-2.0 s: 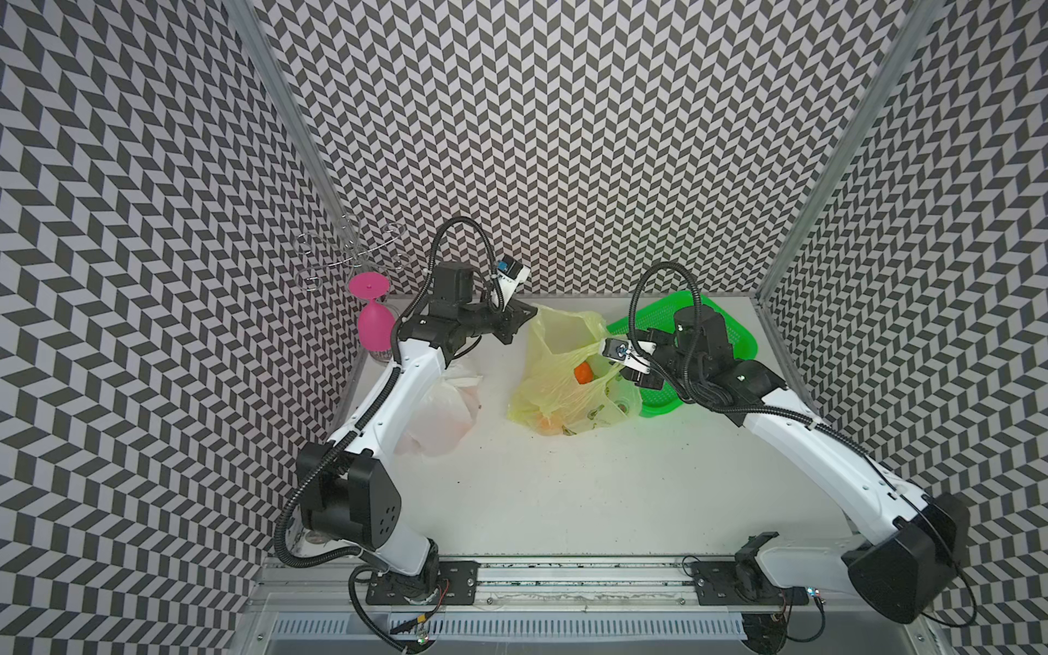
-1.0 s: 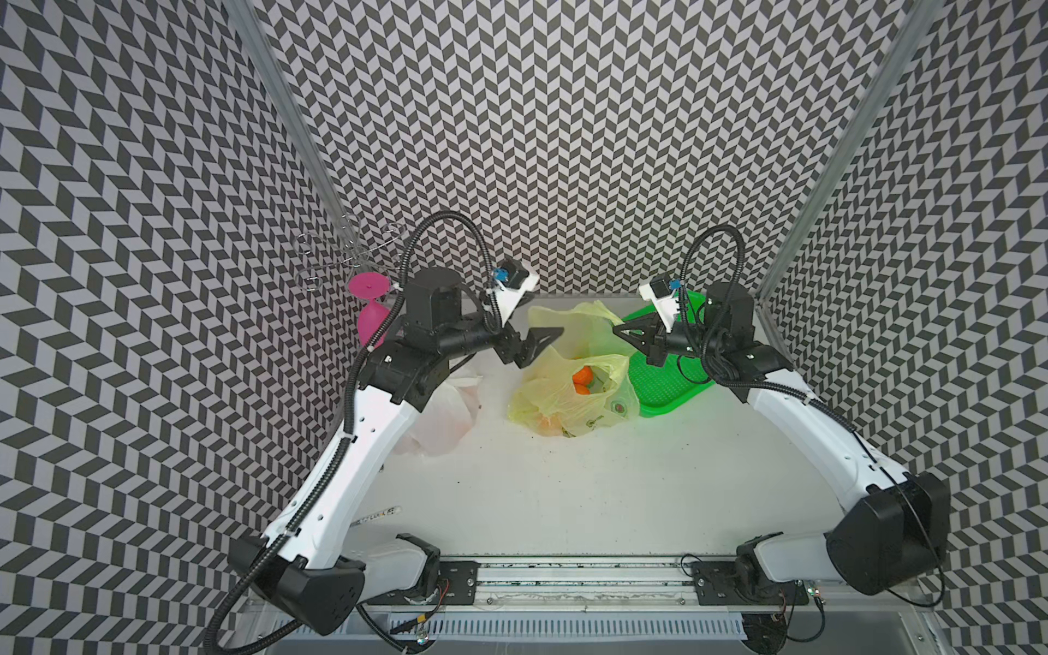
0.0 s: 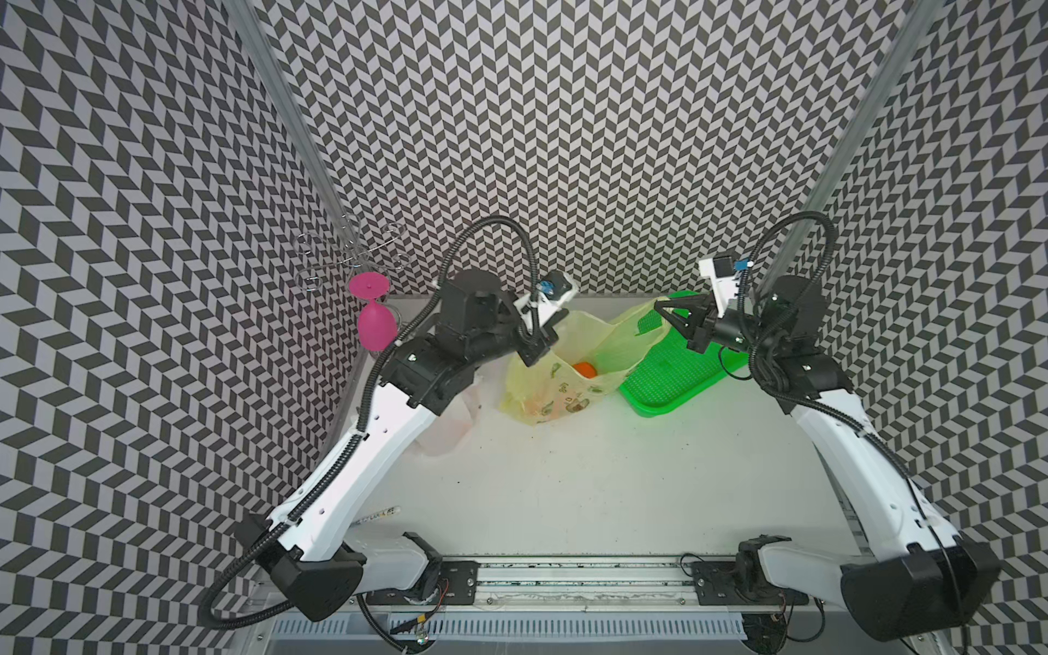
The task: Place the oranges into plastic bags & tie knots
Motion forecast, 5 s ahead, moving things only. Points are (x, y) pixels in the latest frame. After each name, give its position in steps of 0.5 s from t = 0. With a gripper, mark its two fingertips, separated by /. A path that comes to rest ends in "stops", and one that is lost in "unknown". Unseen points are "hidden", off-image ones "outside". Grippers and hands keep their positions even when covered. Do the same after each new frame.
yellow-green plastic bag of oranges: (573, 365) (594, 373) (596, 377) (584, 379) stops
robot's left gripper: (567, 313)/(567, 314) (556, 294)/(557, 295) (544, 282)/(544, 282) (536, 314)/(536, 315) (535, 318)/(536, 319) (535, 318)/(535, 319) (536, 319)/(536, 320) (538, 320)/(538, 321) (540, 320)/(541, 321) (508, 289)/(533, 328) (502, 327)/(521, 366)
robot's right gripper: (653, 305)/(654, 305) (673, 293)/(673, 292) (669, 276)/(669, 275) (647, 321)/(659, 304) (641, 372)/(656, 330) (613, 373)/(629, 329) (604, 340)/(614, 310) (615, 356)/(631, 320) (621, 340)/(622, 337) stops

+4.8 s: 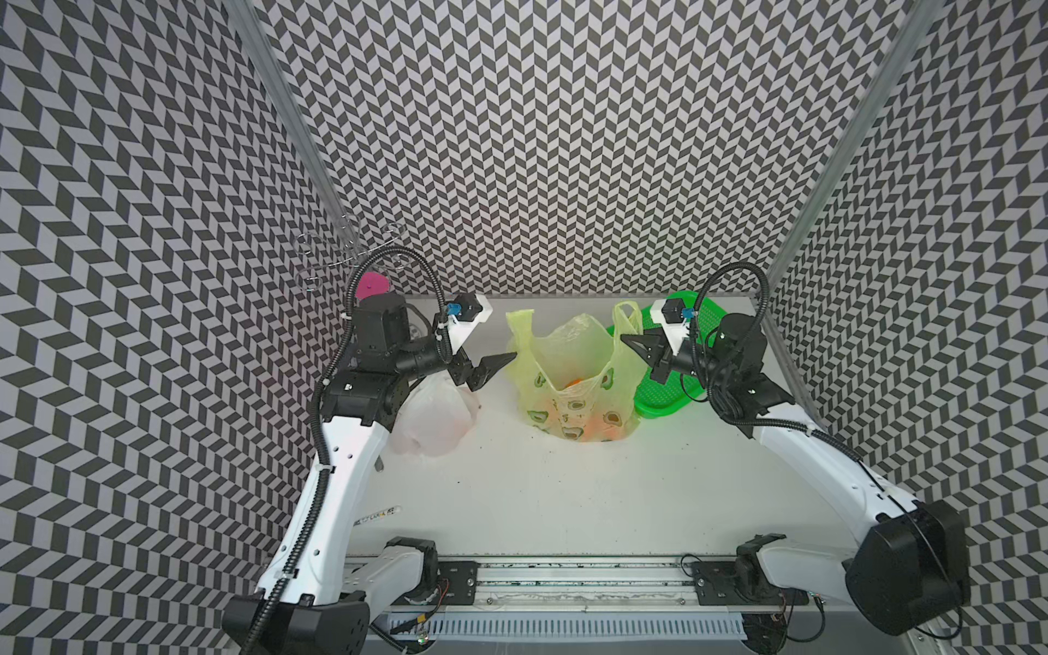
yellow-green plastic bag of oranges: (576, 378) (578, 380) (578, 381) (578, 382) (580, 379) (581, 377) (571, 379) (560, 385) (557, 393) stops
robot's left gripper: (491, 314)/(516, 354) (516, 331)/(526, 360) (533, 328)/(538, 352) (536, 327)/(542, 356) (522, 336)/(527, 358) (537, 338)/(537, 339) (540, 330)/(540, 330) (554, 340)/(554, 341) (543, 334)/(545, 340) (531, 343)/(535, 366) (533, 332)/(535, 359)
robot's right gripper: (621, 336)/(621, 335) (621, 337)/(621, 337) (619, 342)/(619, 341) (619, 342)/(619, 341) (619, 342)/(619, 341) (610, 335)/(610, 334) (586, 345)/(586, 343) (585, 350)/(586, 346) (581, 351)/(581, 348) (573, 352)/(574, 349) (569, 351)/(570, 347)

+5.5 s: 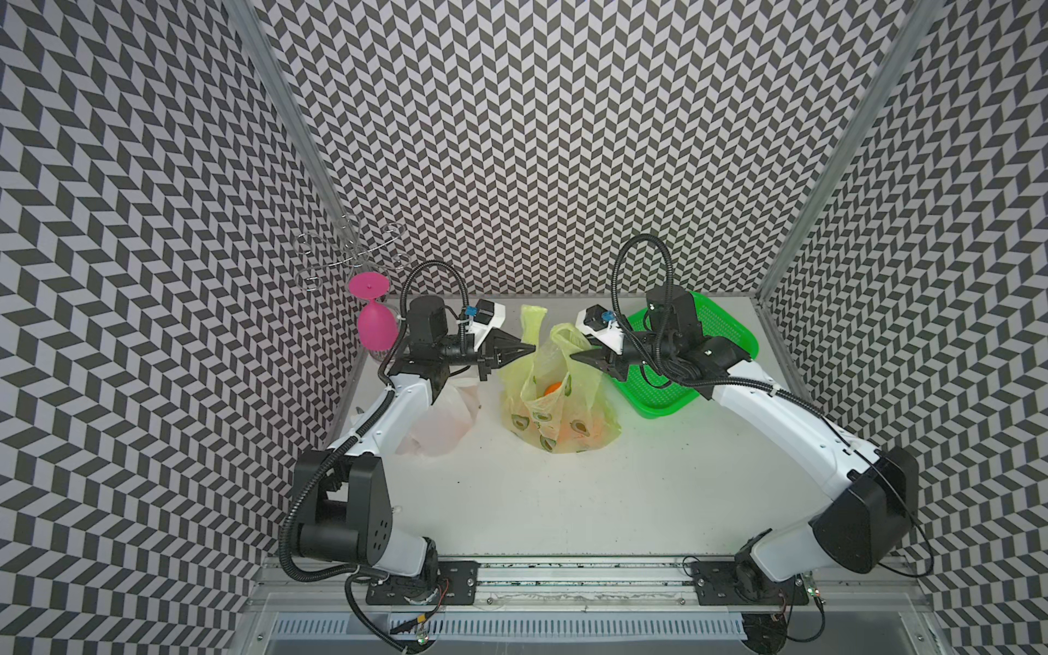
robot's left gripper: (535, 347)/(535, 347) (540, 350)/(540, 350) (539, 358)/(540, 358) (539, 357)/(539, 357) (539, 355)/(539, 355) (536, 355)/(536, 357) (533, 361)/(533, 371) (530, 356)/(530, 378) (535, 349)/(536, 379) (537, 357)/(538, 370) (538, 368)/(538, 368)
robot's right gripper: (572, 355)/(575, 339) (578, 374)/(582, 354) (567, 373)/(572, 343) (558, 394)/(561, 349) (555, 375)/(557, 363) (561, 363)/(562, 362) (557, 369)/(557, 368) (556, 372)/(556, 371) (554, 373)/(554, 372) (554, 372)/(554, 371) (561, 362)/(571, 341)

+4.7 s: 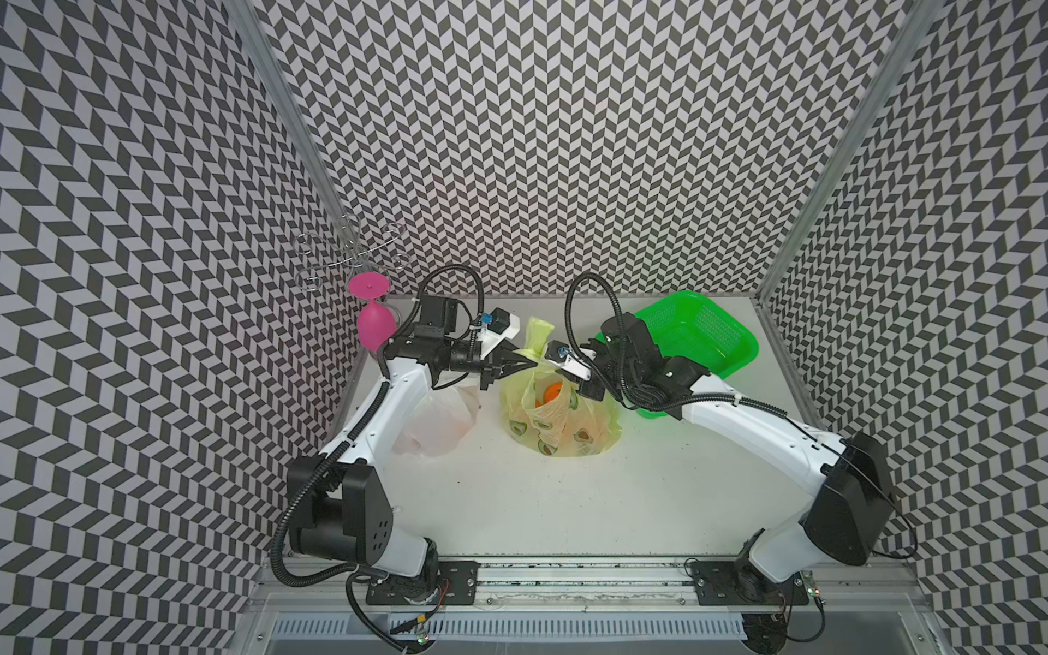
robot's right gripper: (557, 371)/(559, 363) (552, 367)/(565, 325) (526, 345)/(530, 319) (540, 348)/(540, 346) (543, 356)/(543, 355) (547, 357)/(547, 356) (562, 386)/(562, 382) (557, 387)/(557, 384) (557, 390)/(560, 376) (563, 366)/(569, 344) (568, 368)/(568, 367)

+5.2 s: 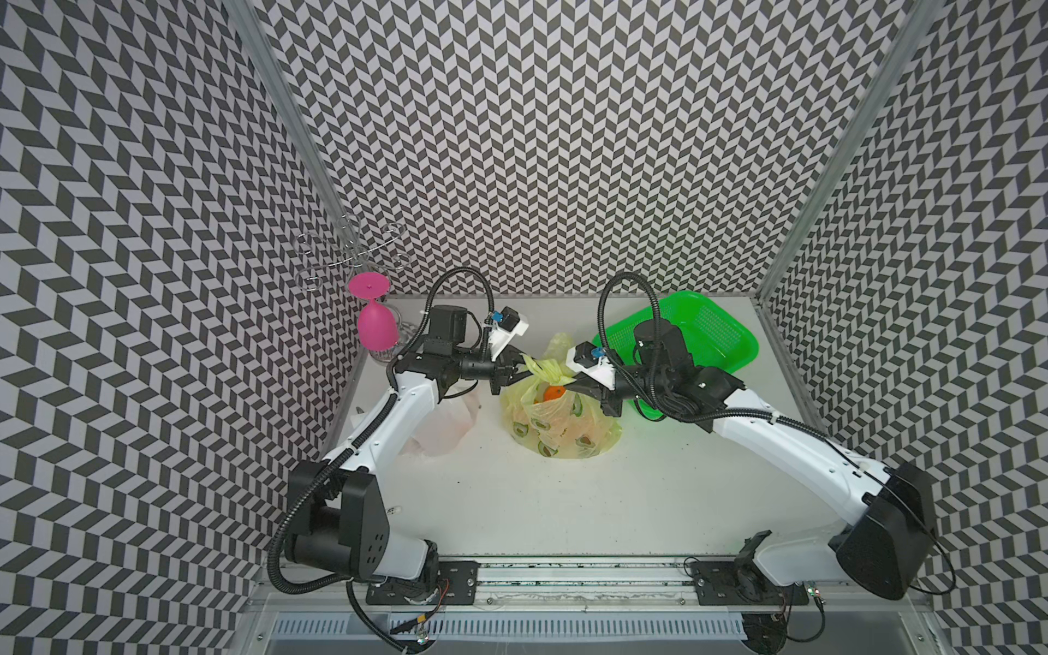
robot's right gripper: (564, 386)/(564, 385) (552, 385)/(552, 384) (553, 379)/(554, 378) (554, 374)/(555, 373) (556, 374)/(556, 373) (555, 376)/(555, 375) (553, 371)/(554, 370) (554, 373)/(554, 372) (555, 375)/(555, 374) (554, 386)/(558, 369) (571, 364)/(573, 333)

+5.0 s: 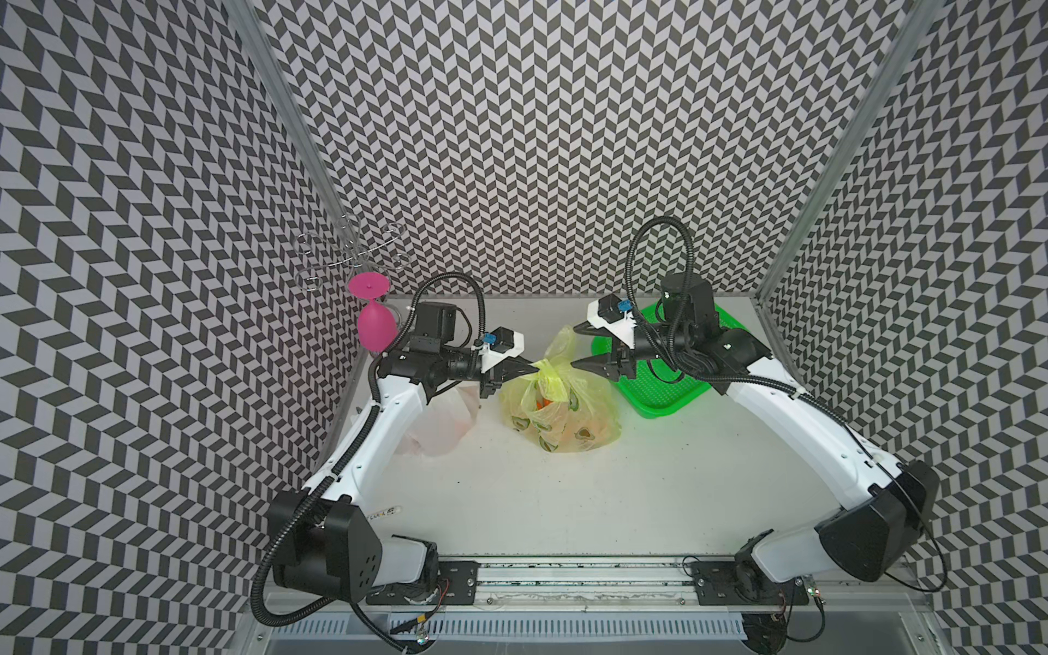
robot's left gripper: (538, 367)/(538, 368) (540, 368)/(540, 369) (541, 369)/(541, 369) (541, 369)/(542, 370) (540, 361)/(540, 362) (530, 345)/(535, 366) (538, 362)/(541, 386) (558, 378)/(560, 398) (577, 377)/(581, 398) (577, 381)/(582, 410) (584, 395)/(588, 426)
robot's right gripper: (571, 364)/(573, 333) (546, 393)/(546, 365) (546, 381)/(547, 359) (544, 380)/(545, 365) (548, 369)/(548, 368) (552, 361)/(552, 360) (554, 348)/(554, 347) (553, 344)/(554, 343) (555, 343)/(556, 343) (557, 360)/(557, 360) (550, 364)/(550, 363)

